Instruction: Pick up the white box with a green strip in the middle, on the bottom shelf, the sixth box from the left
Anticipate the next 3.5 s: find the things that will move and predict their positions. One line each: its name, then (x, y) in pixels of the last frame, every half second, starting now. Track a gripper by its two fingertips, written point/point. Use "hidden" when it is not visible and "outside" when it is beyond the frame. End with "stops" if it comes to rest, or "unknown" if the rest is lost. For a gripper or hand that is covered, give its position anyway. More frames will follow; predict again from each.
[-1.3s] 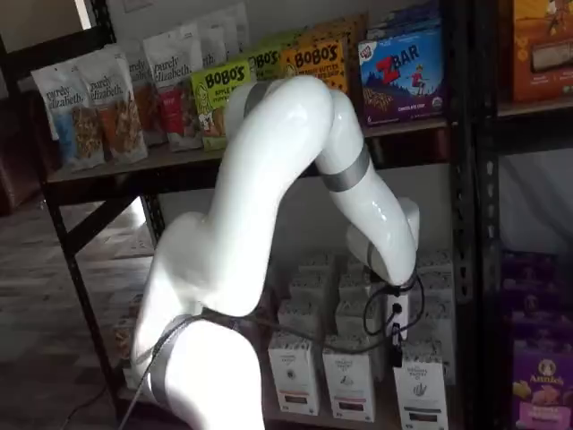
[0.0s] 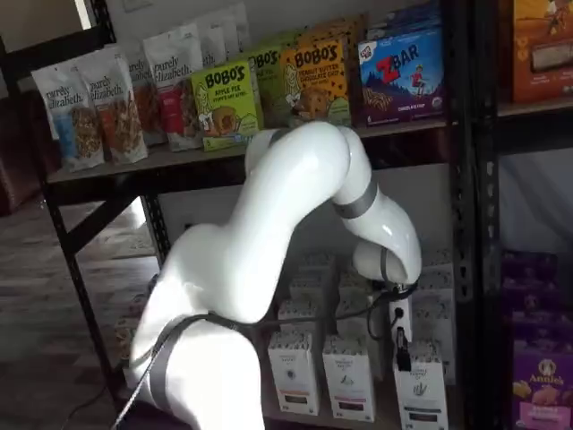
white box with green strip: (421, 391) (421, 391) (421, 391) (421, 391) (420, 391) (405, 395) (382, 390) (353, 372)
gripper: (404, 365)/(405, 337) (410, 375)/(411, 347) (411, 376)/(412, 352) (412, 374)/(412, 354) (411, 373)/(412, 357) (399, 378)/(400, 361) (368, 378)/(371, 360) (340, 357)/(344, 339)

